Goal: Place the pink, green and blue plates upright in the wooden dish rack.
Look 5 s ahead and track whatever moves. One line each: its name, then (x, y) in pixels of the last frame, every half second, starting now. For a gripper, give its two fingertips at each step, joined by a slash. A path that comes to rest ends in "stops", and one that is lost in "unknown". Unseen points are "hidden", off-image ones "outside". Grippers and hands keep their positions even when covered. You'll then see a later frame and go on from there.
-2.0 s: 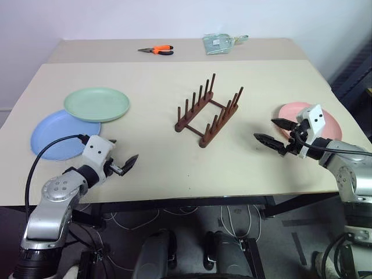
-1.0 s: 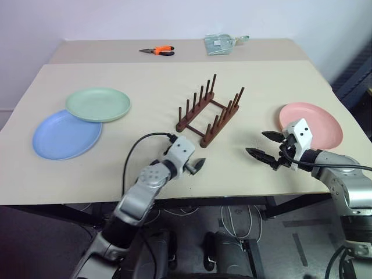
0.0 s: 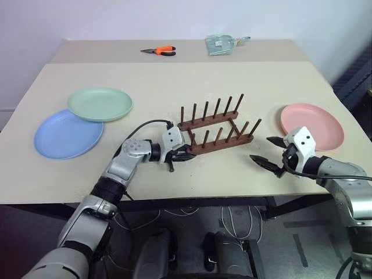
wooden dish rack: (218, 127) (213, 127) (216, 121) (209, 112) (211, 112) (213, 112) (213, 112) (215, 111) stops
pink plate: (309, 125) (309, 125) (309, 125) (309, 125) (309, 125) (310, 124) (301, 113) (277, 90) (257, 71) (255, 82) (255, 82)
left gripper: (191, 146)/(196, 156) (170, 158)/(175, 170) (196, 152)/(203, 156) (173, 137)/(184, 142) (170, 143)/(182, 160) (171, 144)/(184, 168) (170, 143)/(184, 167) (167, 142)/(181, 165) (164, 141)/(179, 163) stops
right gripper: (266, 138)/(249, 155) (260, 150)/(256, 155) (244, 139)/(241, 142) (235, 134)/(231, 141) (268, 132)/(258, 139) (287, 128)/(276, 136) (282, 112)/(280, 115) (271, 79)/(268, 82) (262, 53)/(259, 55) (254, 51)/(251, 53) (248, 66)/(245, 67)

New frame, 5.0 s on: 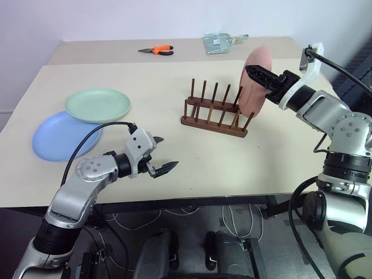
pink plate: (255, 82) (253, 79) (262, 58) (269, 49) (260, 80) (255, 94) stops
green plate: (97, 105) (97, 105) (97, 105) (97, 105) (97, 105) (97, 105) (102, 102) (105, 103) (123, 94) (150, 79) (171, 71)
blue plate: (66, 135) (66, 135) (66, 135) (66, 135) (66, 135) (66, 135) (70, 130) (68, 127) (67, 129) (65, 131) (63, 132)
left gripper: (164, 139)/(179, 162) (164, 138)/(179, 161) (164, 138)/(179, 161) (164, 138)/(179, 161) (165, 137)/(180, 160) (116, 98)/(143, 106) (71, 109)/(77, 117) (75, 108)/(78, 113) (94, 97)/(95, 100) (122, 78)/(122, 81) (144, 52)/(139, 63)
right gripper: (248, 66)/(245, 67) (256, 67)/(253, 69) (269, 41)/(265, 43) (277, 29)/(273, 31) (268, 59)/(264, 61) (317, 17)/(285, 33) (205, 101)/(195, 137) (202, 117)/(191, 149) (194, 114)/(184, 139) (180, 105)/(176, 119) (170, 95)/(169, 101)

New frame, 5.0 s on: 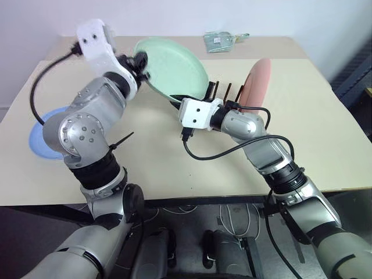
green plate: (171, 71) (192, 71) (213, 71) (229, 71) (224, 88) stops
blue plate: (63, 132) (62, 133) (61, 134) (60, 135) (60, 135) (63, 134) (88, 115) (119, 91) (149, 67) (160, 61) (176, 55)
left gripper: (144, 52)/(139, 63) (134, 71)/(139, 79) (125, 90)/(139, 94) (119, 104)/(139, 106) (125, 103)/(146, 108) (17, 123)/(35, 125) (44, 111)/(56, 109) (79, 86)/(85, 86) (115, 60)/(113, 63) (115, 78)/(120, 83) (118, 100)/(132, 107)
right gripper: (170, 95)/(169, 101) (191, 82)/(189, 86) (212, 68)/(209, 71) (228, 58)/(224, 59) (237, 48)/(207, 59) (205, 37)/(181, 81) (174, 78)/(164, 114) (165, 86)/(158, 114) (155, 94)/(153, 115) (164, 82)/(163, 90) (175, 61)/(173, 66)

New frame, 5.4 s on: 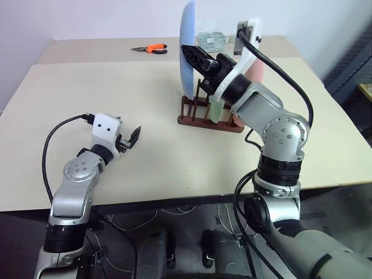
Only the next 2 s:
blue plate: (188, 51) (193, 67) (196, 78) (197, 83) (197, 83)
left gripper: (120, 117)/(141, 126) (132, 125)/(150, 135) (137, 128)/(155, 139) (136, 135)/(153, 147) (134, 140)/(150, 152)
right gripper: (184, 45)/(181, 47) (201, 52)/(193, 60) (218, 54)/(204, 69) (264, 96)/(250, 111) (289, 126)/(276, 137)

